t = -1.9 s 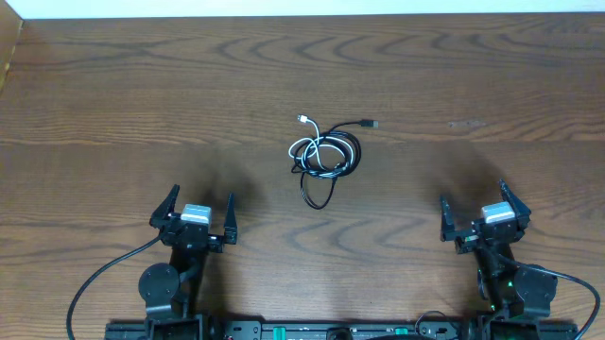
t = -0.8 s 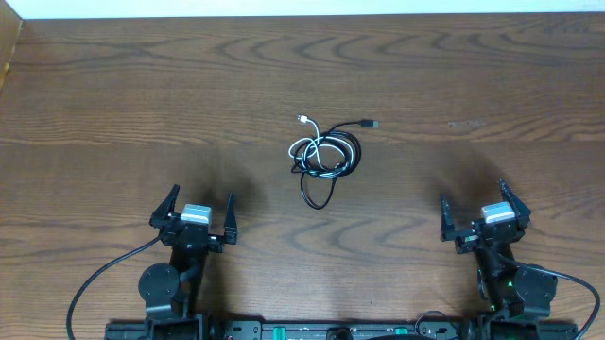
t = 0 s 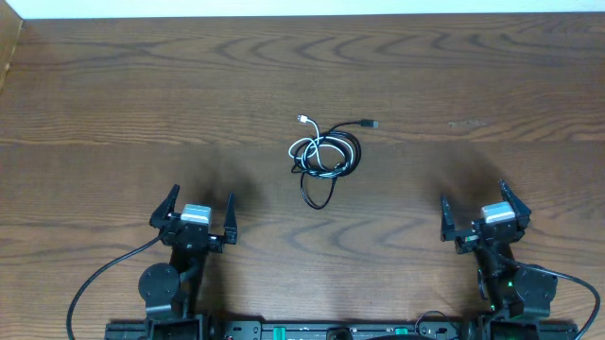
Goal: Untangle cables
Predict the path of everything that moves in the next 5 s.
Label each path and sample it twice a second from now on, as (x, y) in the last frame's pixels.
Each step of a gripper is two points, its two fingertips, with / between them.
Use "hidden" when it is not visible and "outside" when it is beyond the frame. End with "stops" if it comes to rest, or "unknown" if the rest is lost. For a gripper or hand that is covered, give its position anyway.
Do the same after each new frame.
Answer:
robot's left gripper: (186, 185)/(235, 196) (185, 185)/(235, 196) (189, 179)/(239, 191) (224, 151)/(264, 172) (251, 153)/(282, 179) (278, 117)/(315, 129) (277, 121)/(316, 129) (285, 150)/(313, 152) (303, 160)/(327, 171) (308, 172)/(321, 189) (312, 187)/(313, 188)
robot's right gripper: (443, 195)/(497, 182) (436, 195)/(489, 179) (431, 197)/(480, 178) (418, 188)/(458, 162) (403, 184)/(429, 167) (407, 173)/(433, 161) (407, 169)/(435, 168) (412, 172)/(434, 175) (414, 172)/(438, 177) stops

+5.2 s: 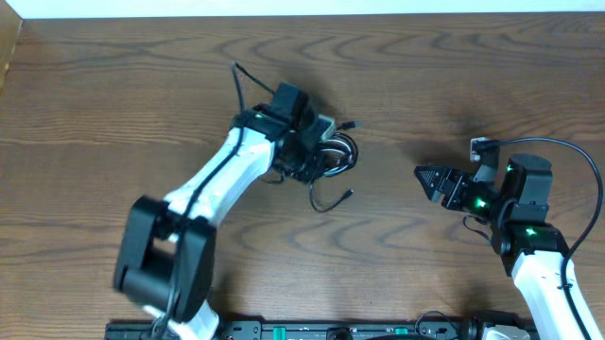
white cable: (323, 151) (354, 154) (360, 146) (363, 124) (348, 107) (358, 108) (367, 109) (374, 109) (385, 107) (396, 112) (393, 121)
thin black cable: (330, 168) (354, 164) (360, 155) (355, 139) (341, 124) (347, 127) (358, 130) (367, 132) (378, 132) (385, 145) (376, 150)
black USB cable: (330, 150) (358, 152) (361, 146) (359, 130) (352, 111) (356, 111) (365, 114) (374, 117) (384, 120) (388, 137) (381, 142)
robot's left gripper: (324, 174)/(325, 174) (356, 149)/(357, 149) (370, 135)/(371, 134) (393, 110)/(394, 109) (363, 84)/(363, 84) (358, 81)/(358, 80) (389, 100)/(390, 99) (389, 83)/(390, 83) (394, 96)/(394, 95) (398, 132)/(399, 132) (386, 125)/(386, 125)
robot's right gripper: (417, 169)/(438, 174) (412, 152)/(431, 157) (378, 138)/(395, 141) (369, 138)/(384, 148) (384, 135)/(395, 142) (396, 125)/(405, 132) (377, 121)/(386, 126) (379, 127)/(389, 131) (385, 122)/(406, 118) (412, 105)/(438, 109) (411, 145)/(430, 155)

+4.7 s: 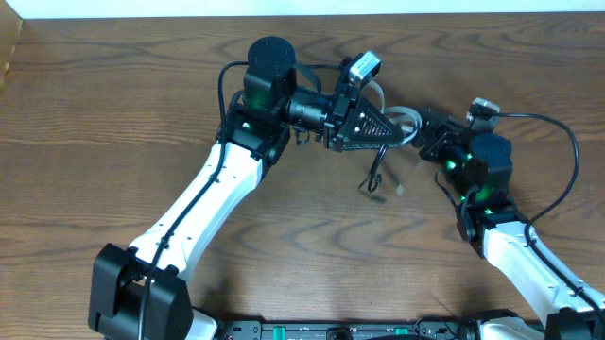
white cable: (395, 119) (391, 122) (374, 137) (372, 138) (372, 139) (370, 139) (369, 139) (369, 139) (365, 140) stops
thin black cable: (386, 155) (370, 146) (364, 149) (357, 155) (355, 159) (355, 161) (354, 161) (354, 161) (350, 161) stops
black USB cable: (389, 147) (375, 138) (369, 141) (367, 141) (367, 142) (366, 143) (365, 144) (365, 144) (361, 144) stops
robot's left gripper: (401, 142)/(401, 142) (384, 115)/(384, 115) (344, 156)/(345, 155) (303, 152)/(328, 155) (345, 139)/(368, 143) (348, 116)/(373, 122) (355, 144)/(373, 148) (363, 155)/(375, 156) (345, 145)/(365, 148) (343, 125)/(362, 132) (343, 124)/(360, 133)
robot's right gripper: (418, 111)/(441, 120) (425, 166)/(442, 179) (439, 174)/(459, 187) (436, 173)/(461, 188) (436, 175)/(461, 189) (436, 175)/(461, 190) (436, 177)/(461, 192) stops

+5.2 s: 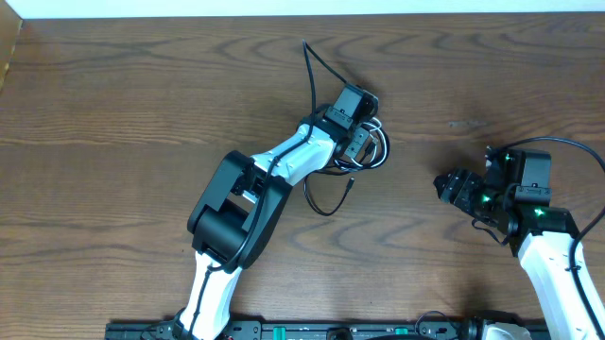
white cable: (362, 141) (369, 144) (377, 119) (352, 129) (372, 138) (382, 154) (369, 150) (356, 145) (354, 141) (365, 167) (357, 169)
thin black cable: (347, 161) (354, 168) (372, 151) (364, 159) (374, 163) (302, 118) (294, 111) (286, 105) (265, 85) (162, 61) (208, 87)
black USB cable: (359, 144) (365, 148) (374, 153) (372, 168) (380, 172) (387, 179) (379, 174) (370, 168) (365, 161) (382, 182) (375, 179)
robot's left gripper: (346, 124)/(362, 135) (350, 136)/(352, 136) (368, 113)/(370, 114) (360, 109)/(362, 109) (366, 108)/(368, 109) (272, 58)/(274, 58) (224, 42)/(225, 42) (240, 16)/(241, 16) (195, 3)/(197, 3) outside (191, 3)/(192, 3)
robot's right gripper: (437, 180)/(464, 195) (437, 181)/(465, 196) (425, 163)/(450, 174) (403, 149)/(422, 152) (377, 149)/(391, 156) (405, 170)/(419, 179) (428, 180)/(445, 190) (354, 132)/(376, 128) (392, 160)/(395, 161) (454, 172)/(458, 173) (394, 103)/(420, 104)

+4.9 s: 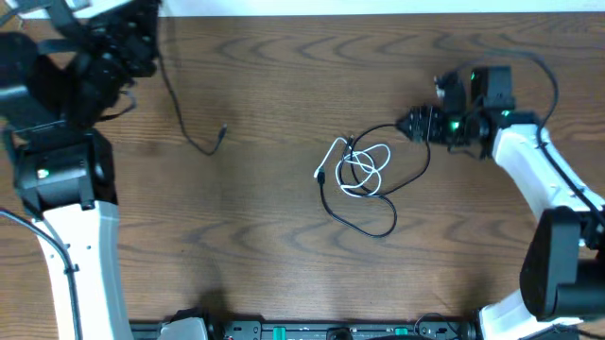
white cable: (357, 169) (357, 169) (357, 169) (357, 169) (357, 169) (357, 169) (357, 169) (357, 169) (357, 169) (357, 167) (353, 157)
thin black cable: (184, 85) (302, 94) (292, 116) (358, 94) (442, 61) (495, 71) (540, 91) (577, 108) stops
robot's left gripper: outside (265, 44)/(266, 44) (285, 62)/(286, 63) (286, 65)/(287, 65) (280, 60)/(291, 61) (283, 72)/(295, 71) (283, 77)/(295, 75) (283, 77)/(295, 74) (296, 95)/(313, 96) (326, 132)/(342, 137) (342, 154)/(344, 155)
robot's right gripper: (396, 118)/(421, 122) (366, 104)/(389, 81) (308, 120)/(319, 84) (303, 82)/(303, 82) outside (600, 9)/(600, 9) (603, 53)/(603, 53) (564, 55)/(597, 83) (531, 54)/(563, 80) (491, 83)/(519, 106) (488, 90)/(514, 108)

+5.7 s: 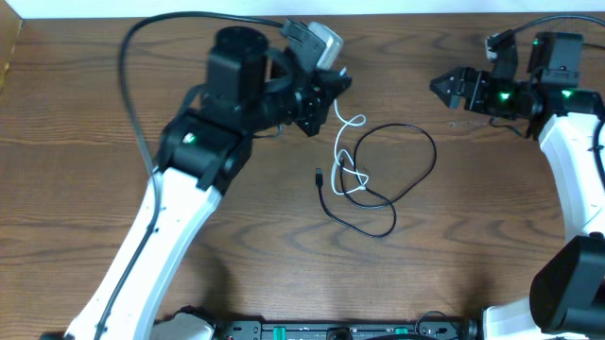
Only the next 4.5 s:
white cable: (349, 144) (340, 121) (325, 104) (317, 100) (321, 97) (326, 94) (291, 100) (226, 117) (273, 125) (291, 118)
black USB cable: (376, 180) (377, 182) (376, 182) (378, 182) (384, 180) (391, 179) stops
robot's left gripper: (352, 77)/(353, 79) (303, 3)/(305, 5) outside outside outside outside outside outside outside (288, 7)/(290, 7)
robot's right gripper: (431, 84)/(462, 91) (407, 90)/(439, 94) (386, 110)/(417, 111) (353, 145)/(378, 143) (343, 163)/(368, 158) (393, 152)/(404, 153) (399, 144)/(402, 144) (356, 109)/(380, 93) (291, 108)/(305, 71) (282, 78)/(282, 78)

